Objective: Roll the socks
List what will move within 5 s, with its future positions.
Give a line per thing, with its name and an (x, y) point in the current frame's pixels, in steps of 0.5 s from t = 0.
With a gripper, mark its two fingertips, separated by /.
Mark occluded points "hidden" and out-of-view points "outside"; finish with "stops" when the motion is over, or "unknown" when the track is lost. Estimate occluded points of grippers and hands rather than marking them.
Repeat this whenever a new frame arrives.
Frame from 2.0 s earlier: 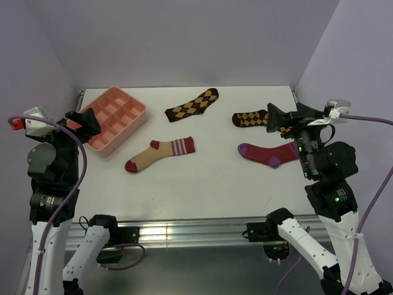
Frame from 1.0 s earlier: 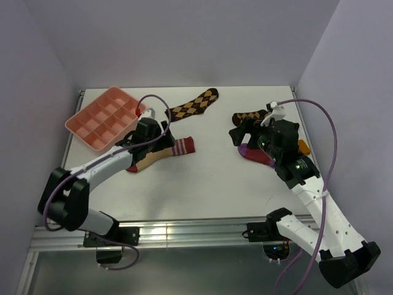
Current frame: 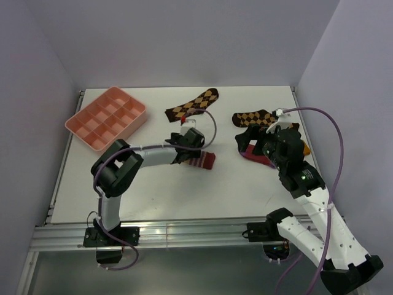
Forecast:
tan sock with maroon toe and purple stripes: (179, 157) (185, 169) (186, 166) (185, 160) (184, 153) (184, 152) (184, 152) (185, 152) (187, 149) stops
robot's left gripper: (179, 151)/(195, 152) (180, 149)/(199, 154) (162, 157)/(179, 151) (167, 151)/(182, 146) (170, 134)/(187, 131) (183, 147)/(199, 157) (190, 170)/(200, 183) (201, 173)/(208, 183) (211, 165)/(220, 175) (209, 164)/(217, 175) (207, 168)/(214, 178)
robot's right gripper: (237, 135)/(256, 136) (238, 136)/(258, 135) (238, 136)/(258, 135) (240, 135)/(261, 135) (242, 136)/(262, 136) (236, 139)/(256, 137) (240, 141)/(260, 139) (243, 141)/(262, 139) (245, 142)/(265, 140) (250, 141)/(270, 140) (251, 140)/(271, 140)

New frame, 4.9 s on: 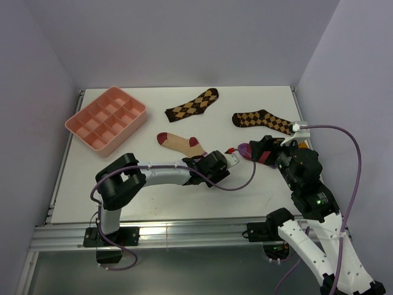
robot's left gripper: (207, 167)/(214, 178) (207, 169)/(213, 179) (209, 171)/(209, 172) (209, 170)/(209, 170) (204, 170)/(204, 170) stops
robot's right gripper: (251, 140)/(271, 140) (251, 140)/(271, 140) (250, 142)/(270, 141) (247, 141)/(268, 141) (231, 145)/(245, 148) (218, 159)/(226, 163) (215, 162)/(219, 165) (212, 164)/(215, 166) (210, 163)/(214, 165) stops

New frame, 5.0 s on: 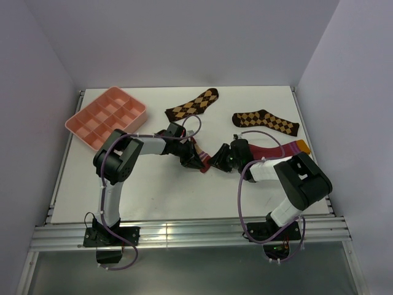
robot's left gripper: (204, 168)/(204, 168) (204, 168)/(204, 168) (197, 163)/(205, 160) (202, 166)/(210, 171) (206, 167)/(213, 173) (207, 169)/(212, 175) (208, 169)/(209, 170) (210, 169)/(210, 169) (208, 168)/(208, 168) (203, 168)/(203, 168) (202, 168)/(202, 168)
robot's right gripper: (208, 161)/(212, 163) (208, 160)/(209, 161) (211, 160)/(211, 160) (214, 161)/(214, 161) (213, 163)/(213, 163) (212, 164)/(212, 164) (212, 163)/(212, 163) (212, 152)/(217, 156) (221, 150)/(229, 157) (215, 156)/(223, 162) (207, 157)/(215, 162)

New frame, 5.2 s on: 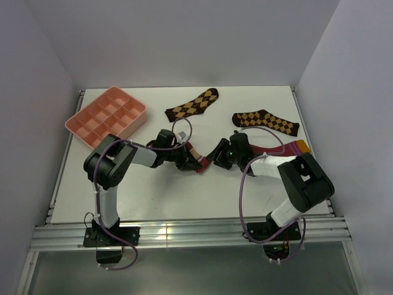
robot's left gripper: (202, 167)/(202, 167) (201, 167)/(201, 167) (200, 168)/(200, 168) (200, 168)/(200, 168) (200, 168)/(200, 168) (191, 165)/(197, 162) (199, 166)/(207, 169) (197, 167)/(205, 172) (200, 170)/(200, 170) (196, 166)/(196, 166) (193, 168)/(193, 168)
robot's right gripper: (207, 157)/(214, 162) (203, 159)/(210, 163) (206, 160)/(209, 162) (206, 162)/(211, 165) (208, 164)/(208, 164) (207, 163)/(207, 163) (207, 164)/(207, 164) (206, 164)/(206, 164) (205, 164)/(205, 164) (200, 154)/(208, 160) (197, 152)/(205, 157)

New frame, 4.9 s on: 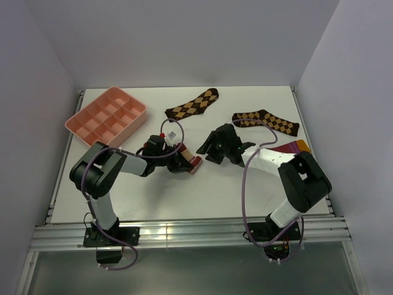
robot's left gripper: (193, 168)/(193, 168) (192, 168)/(192, 168) (193, 167)/(193, 167) (193, 166)/(193, 166) (183, 161)/(191, 158) (193, 160)/(203, 165) (196, 164)/(203, 169) (194, 164)/(201, 169) (190, 167)/(197, 171) (193, 168)/(193, 168) (189, 166)/(189, 166)
robot's right gripper: (197, 152)/(206, 157) (195, 157)/(202, 161) (196, 157)/(202, 161) (200, 161)/(201, 161) (200, 160)/(201, 161) (200, 161)/(201, 161) (200, 162)/(201, 162) (199, 162)/(200, 162) (198, 162)/(199, 163) (196, 159)/(201, 162) (199, 149)/(210, 156)

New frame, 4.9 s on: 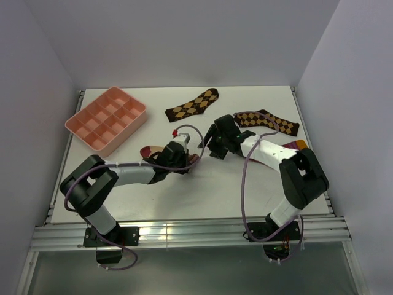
robot's left gripper: (190, 166)/(190, 166) (188, 167)/(188, 167) (190, 166)/(190, 166) (189, 166)/(190, 166) (177, 163)/(189, 160) (185, 164)/(195, 167) (190, 165)/(199, 169) (194, 167)/(194, 167) (187, 164)/(187, 164) (184, 164)/(184, 164) (183, 165)/(183, 165)
robot's right gripper: (199, 147)/(210, 154) (194, 154)/(204, 161) (191, 156)/(200, 162) (194, 158)/(195, 158) (196, 157)/(196, 157) (199, 160)/(199, 160) (199, 160)/(199, 160) (197, 159)/(198, 159) (192, 151)/(202, 158) (189, 152)/(198, 158) (187, 154)/(194, 159)

